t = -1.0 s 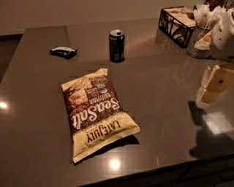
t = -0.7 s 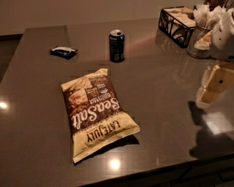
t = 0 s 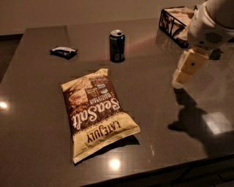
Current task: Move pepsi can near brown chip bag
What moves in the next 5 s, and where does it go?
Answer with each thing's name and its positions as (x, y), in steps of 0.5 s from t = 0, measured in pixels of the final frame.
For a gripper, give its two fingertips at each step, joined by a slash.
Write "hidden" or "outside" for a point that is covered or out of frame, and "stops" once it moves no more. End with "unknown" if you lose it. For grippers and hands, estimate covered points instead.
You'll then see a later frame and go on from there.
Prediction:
dark blue pepsi can: (117, 46) (117, 46) (117, 46) (117, 46) (117, 46) (117, 46) (116, 47) (113, 47) (106, 46) (99, 50) (92, 55)
robot gripper with yellow fingers: (177, 85)/(177, 37) (157, 68)/(166, 27) (138, 57)/(153, 24) (125, 56)/(140, 27) (116, 57)/(131, 30) (110, 55)/(124, 30) (108, 51)/(119, 34) (106, 48)/(113, 38) (99, 47)/(107, 37) (93, 53)/(100, 42) (87, 59)/(94, 47)

